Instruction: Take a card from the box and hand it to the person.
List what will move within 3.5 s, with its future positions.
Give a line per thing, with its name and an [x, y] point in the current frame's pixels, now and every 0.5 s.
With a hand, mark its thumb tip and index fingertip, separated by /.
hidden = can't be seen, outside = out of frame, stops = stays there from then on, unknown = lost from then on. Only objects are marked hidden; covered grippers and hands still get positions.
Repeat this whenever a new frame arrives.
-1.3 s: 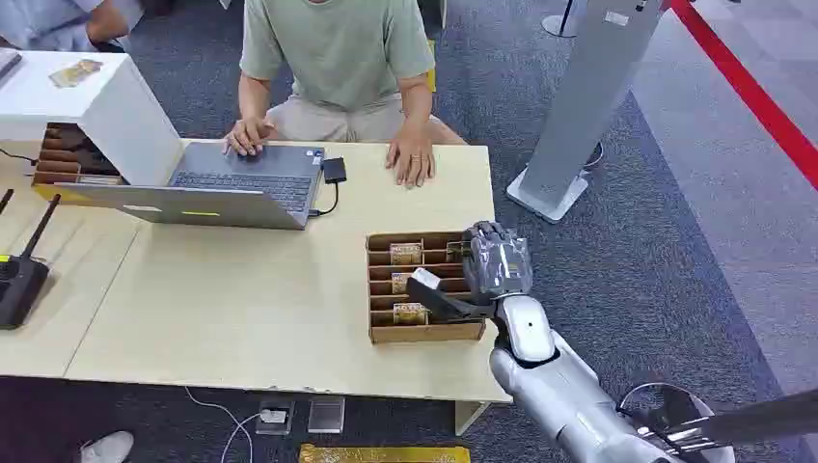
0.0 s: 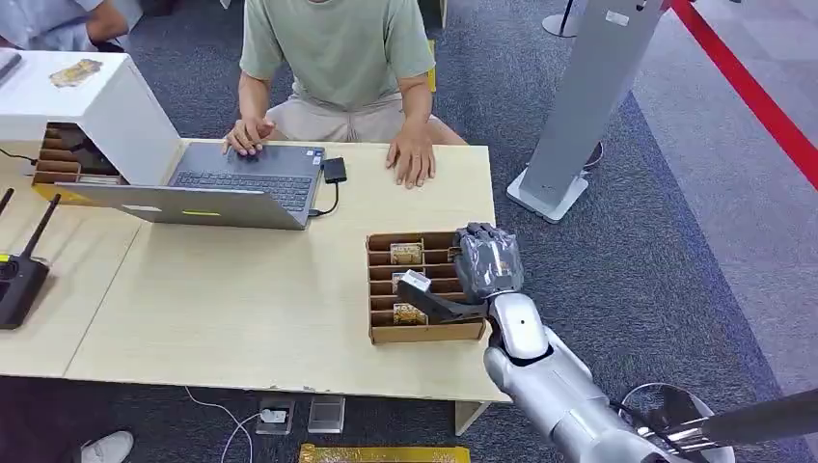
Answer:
brown cardboard box with dividers: [426, 287] [427, 285] [428, 278] [423, 273] stops
small yellow printed card: [463, 252] [463, 252] [465, 246] [444, 190] [415, 156] [390, 167] [340, 140] [263, 73]
five-fingered robot hand: [456, 257]/[460, 233] [460, 253]/[463, 237] [463, 248]/[465, 231] [451, 196]/[453, 184] [428, 165]/[428, 154] [402, 182]/[394, 156] [405, 214]/[387, 170] [412, 221]/[390, 187]
human hand on the left: [272, 125]/[259, 147] [271, 124]/[259, 148] [271, 124]/[258, 148] [269, 123]/[256, 146] [267, 123]/[255, 145] [267, 122]/[255, 144] [269, 99]/[262, 119] [272, 66]/[276, 84]
human hand on the right: [387, 166]/[397, 183] [387, 166]/[397, 183] [387, 166]/[397, 183] [401, 149]/[401, 176] [403, 131]/[393, 163] [392, 136]/[383, 160] [346, 125]/[344, 139] [280, 73]/[274, 82]

